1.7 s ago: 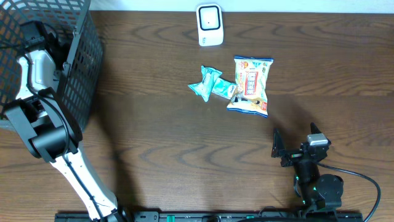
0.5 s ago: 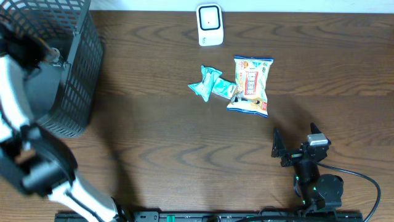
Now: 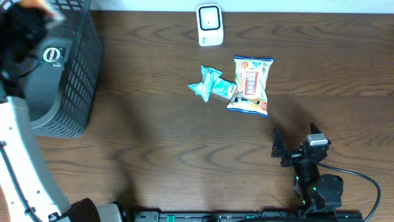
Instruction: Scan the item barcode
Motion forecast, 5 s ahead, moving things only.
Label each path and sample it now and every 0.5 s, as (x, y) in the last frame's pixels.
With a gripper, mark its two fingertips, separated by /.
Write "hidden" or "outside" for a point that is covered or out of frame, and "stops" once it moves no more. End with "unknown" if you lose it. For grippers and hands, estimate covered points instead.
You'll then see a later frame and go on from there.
small orange packet: (42, 9) (155, 22) (217, 46) (226, 67) (226, 74) (227, 76) stops
teal wrapped pouch: (205, 83) (205, 83) (205, 83) (201, 85) (197, 87) stops
robot's left gripper: (46, 12)/(48, 11) (171, 18)/(172, 18) (221, 48)/(222, 48) (220, 65)/(221, 66) (225, 75)/(228, 76) (206, 32)/(222, 36) outside (7, 41)/(22, 27) (33, 62)/(45, 49) (39, 63)/(52, 50) (49, 66)/(62, 52)

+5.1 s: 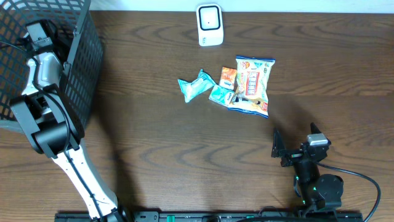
robot's left gripper: (47, 65)/(61, 52) (42, 74)/(53, 65) (36, 78)/(47, 70) (33, 66)/(49, 47) (32, 75)/(44, 53) (37, 77)/(47, 61) (39, 81)/(48, 70) (33, 83)/(49, 61) (39, 88)/(54, 67) (41, 86)/(52, 71) (17, 66)/(29, 49)

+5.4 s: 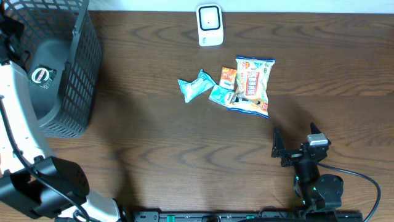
small dark box with round white label: (43, 76) (43, 76) hidden hidden hidden hidden hidden hidden (179, 70) (191, 81) (193, 81)
teal wrapped pouch: (196, 86) (196, 86) (196, 86) (196, 86) (196, 86) (196, 86) (196, 86) (196, 86) (198, 87) (204, 90) (205, 91)
robot's left gripper: outside/(4, 28) (25, 77)/(38, 58) (36, 87)/(49, 68) (40, 86)/(48, 75) (30, 78)/(39, 66) (3, 26)/(12, 7) (124, 16)/(142, 12) (164, 52)/(180, 55) (171, 73)/(185, 76) (184, 81)/(201, 86) (159, 49)/(187, 56)

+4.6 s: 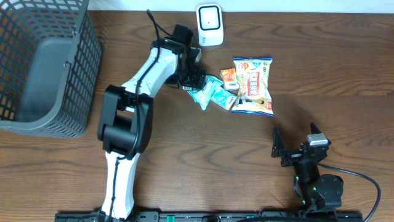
robot's left gripper: (182, 80)/(203, 85) (151, 44)/(180, 50) (136, 45)/(166, 49) (114, 47)/(145, 45) stops
robot's right gripper: (276, 128)/(308, 124) (276, 128)/(308, 124) (276, 128)/(308, 124) (276, 128)/(308, 124) (276, 128)/(308, 124) (276, 128)/(308, 124) (276, 128)/(308, 124) (276, 127)/(309, 122) (282, 132)/(319, 117) (294, 106)/(343, 91) (240, 68)/(266, 47)

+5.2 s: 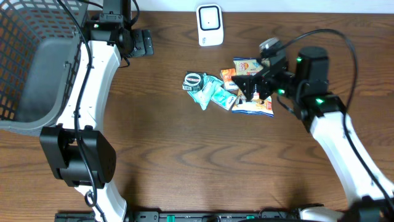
cream snack bag with blue edges: (253, 86) (253, 86) (253, 86) (253, 86) (253, 86) (252, 86) (255, 82) (290, 75) (295, 79) (278, 87) (272, 90)
robot's right gripper: (231, 79)/(253, 65) (227, 87)/(247, 75) (247, 77)/(275, 70) (252, 88)/(276, 84) (247, 90)/(270, 87) (246, 87)/(268, 87) (256, 84)/(256, 84) (302, 72)/(302, 72) (292, 88)/(297, 86) (247, 88)/(265, 81) (285, 73)/(316, 76)

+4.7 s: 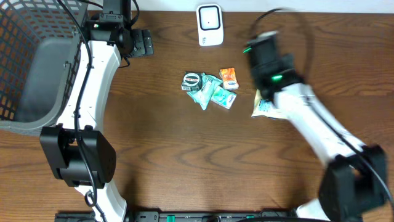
robot's right gripper: (262, 64)/(285, 60) (281, 78)/(309, 85) (302, 74)/(323, 91) (297, 86)/(304, 91) (280, 90)/(280, 90) (272, 92)/(272, 92) (274, 93)/(274, 93) (281, 79)/(283, 80) (289, 83)/(297, 88) (271, 84)/(278, 87) (268, 92)/(275, 94)

